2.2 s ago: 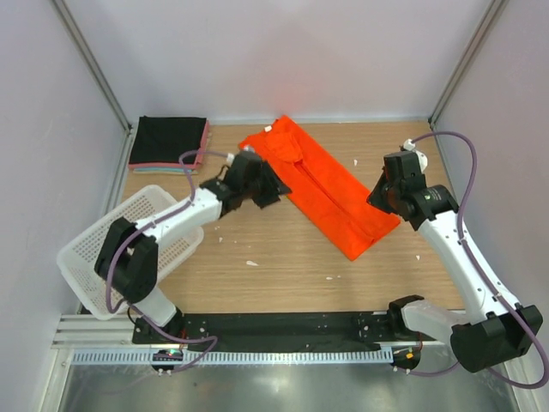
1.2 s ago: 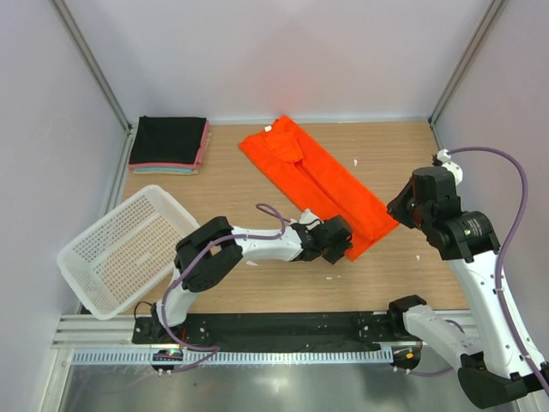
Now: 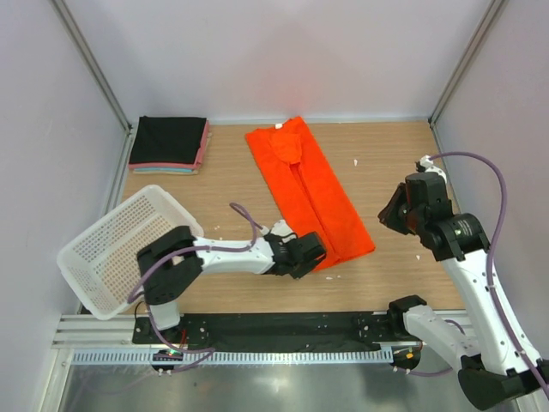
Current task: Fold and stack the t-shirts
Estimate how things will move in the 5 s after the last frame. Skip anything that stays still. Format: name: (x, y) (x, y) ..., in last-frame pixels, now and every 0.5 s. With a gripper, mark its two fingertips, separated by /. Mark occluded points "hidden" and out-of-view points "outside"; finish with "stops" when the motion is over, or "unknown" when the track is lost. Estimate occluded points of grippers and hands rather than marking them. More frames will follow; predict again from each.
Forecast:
orange t-shirt: (309, 195) (293, 212) stops
robot's left gripper: (311, 268)/(311, 268) (261, 283)/(262, 282) (251, 289)/(265, 285) (253, 296)/(267, 291) (253, 293)/(267, 287) (251, 288)/(264, 282) (247, 231)/(260, 224) (245, 234)/(258, 228) (244, 244)/(257, 238) (243, 270)/(257, 266) (254, 287)/(267, 282)
robot's right gripper: (380, 215)/(385, 217) (342, 244)/(351, 246) (328, 278)/(337, 281) (329, 282)/(337, 285) (333, 285)/(333, 285) (334, 281)/(340, 283) (301, 266)/(301, 266) (286, 279)/(286, 279) (286, 270)/(286, 270) (291, 277)/(291, 277) (303, 268)/(307, 268)

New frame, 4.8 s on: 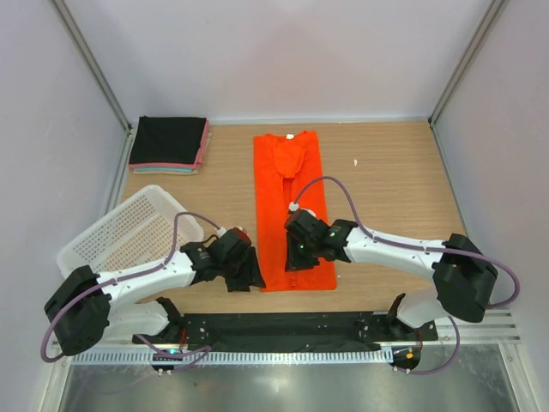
orange t-shirt: (293, 212) (293, 212) (293, 212) (292, 212) (292, 212) (291, 211) (290, 206) (289, 191) (288, 180) (287, 174) (289, 170)
robot's left gripper: (251, 288)/(264, 284) (258, 288)/(270, 283) (264, 288)/(266, 287) (261, 287)/(261, 287) (256, 288)/(265, 285) (260, 288)/(260, 288) (262, 273)/(262, 273) (262, 241)/(262, 241) (259, 213)/(259, 213) (259, 185)/(259, 185) (260, 178)/(260, 178)
robot's right gripper: (287, 269)/(290, 269) (328, 275)/(334, 276) (332, 289)/(338, 290) (329, 288)/(336, 290) (329, 288)/(334, 289) (330, 288)/(330, 288) (326, 274)/(326, 274) (324, 242)/(324, 242) (320, 215)/(320, 215) (319, 189)/(319, 189) (321, 178)/(321, 178)

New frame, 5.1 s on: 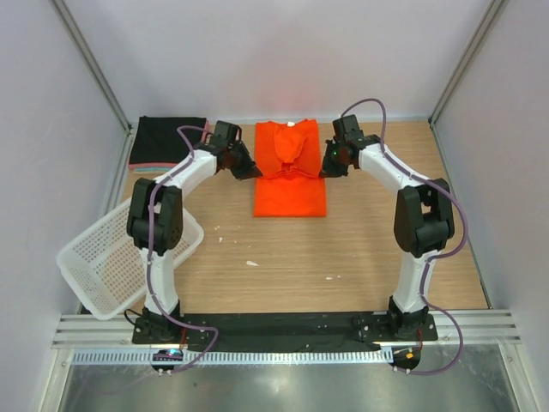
orange t-shirt: (289, 169) (288, 164) (286, 161) (286, 161) (286, 161) (286, 161) (290, 169) (292, 180) (293, 190) (294, 200) (295, 202)
robot's left gripper: (260, 174)/(260, 174) (258, 168)/(258, 168) (252, 161)/(257, 155) (245, 175)/(252, 170) (245, 202)/(253, 197) (251, 202)/(254, 200) (253, 206)/(253, 206) (254, 235)/(254, 235) (249, 249)/(257, 244) (260, 255)/(270, 248) (265, 253)/(270, 249)
robot's right gripper: (322, 175)/(322, 175) (317, 170)/(317, 170) (313, 158)/(318, 159) (321, 181)/(328, 182) (317, 201)/(325, 203) (317, 204)/(322, 206) (323, 213)/(323, 213) (336, 240)/(336, 240) (336, 248)/(343, 251) stops

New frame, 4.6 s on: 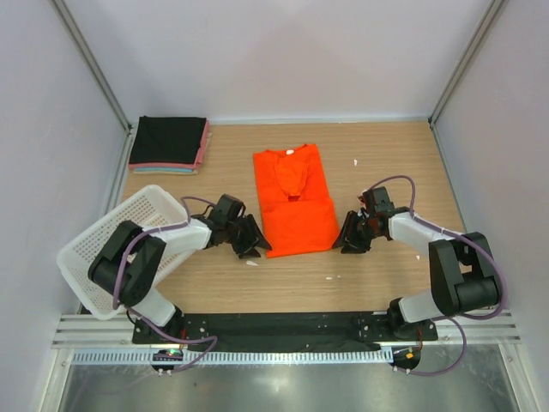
orange t-shirt: (294, 202) (295, 203) (296, 203) (296, 203) (297, 204) (297, 206) (297, 200) (296, 184) (289, 166) stops
robot's left gripper: (261, 254)/(270, 247) (266, 253)/(269, 251) (250, 248)/(254, 246) (260, 256)/(268, 251) (266, 255)/(266, 255) (262, 254)/(262, 254) (263, 241)/(263, 241) (262, 170)/(262, 170) (254, 140)/(255, 138) (248, 143)/(254, 137) (254, 179)/(262, 175)
robot's right gripper: (334, 246)/(342, 251) (337, 246)/(340, 247) (331, 253)/(336, 256) (333, 252)/(339, 256) (338, 255)/(338, 255) (341, 256)/(341, 256) (342, 238)/(342, 238) (329, 166)/(329, 166) (312, 138)/(313, 139) (323, 142)/(329, 146) (321, 172)/(329, 175)

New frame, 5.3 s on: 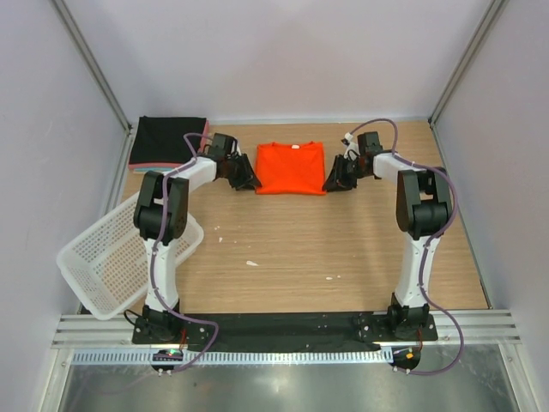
orange t-shirt: (290, 168) (292, 190) (297, 203) (297, 203) (297, 203) (297, 203) (297, 202) (297, 202) (297, 202) (297, 193) (298, 177)
robot's left gripper: (256, 188)/(261, 185) (256, 208)/(256, 208) (254, 186)/(263, 183) (258, 190)/(267, 189) (261, 187)/(269, 186) (268, 186)/(268, 186) (269, 182)/(269, 182) (269, 184)/(269, 184) (269, 185)/(269, 185) (270, 172)/(270, 172) (268, 163)/(268, 163)
robot's right gripper: (323, 188)/(326, 190) (331, 211)/(331, 211) (330, 200)/(337, 202) (329, 181)/(336, 182) (327, 182)/(334, 183) (326, 184)/(330, 184) (326, 185)/(331, 185) (326, 184)/(332, 184) (329, 184)/(329, 184) (332, 171)/(332, 171) (332, 156)/(333, 157)

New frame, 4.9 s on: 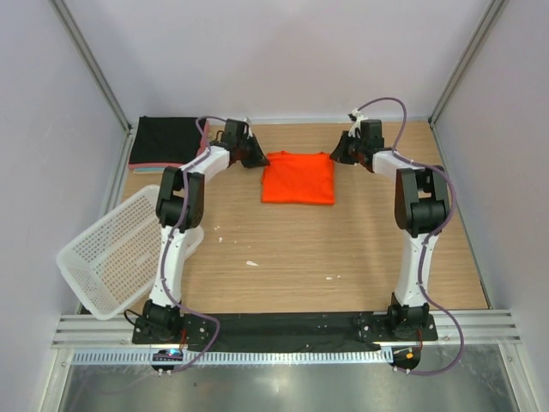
orange t-shirt: (298, 178) (297, 173) (297, 173) (297, 174) (299, 176) (302, 178) (304, 184) (305, 191) stops
robot's left gripper: (268, 163)/(268, 163) (256, 157)/(263, 152) (271, 172)/(277, 170) (269, 189)/(276, 187) (264, 191)/(273, 189) (262, 192)/(270, 190) (268, 196)/(268, 196) (263, 212)/(268, 210) (262, 178)/(272, 175) (271, 184)/(280, 180) (280, 180)/(281, 180)
robot's right gripper: (332, 156)/(333, 157) (328, 155)/(337, 157) (326, 164)/(331, 165) (324, 193)/(328, 194) (326, 194)/(334, 196) (324, 198)/(333, 201) (329, 202)/(331, 202) (337, 210)/(341, 211) (337, 190)/(348, 193) (335, 188)/(346, 191) (334, 185)/(345, 188)

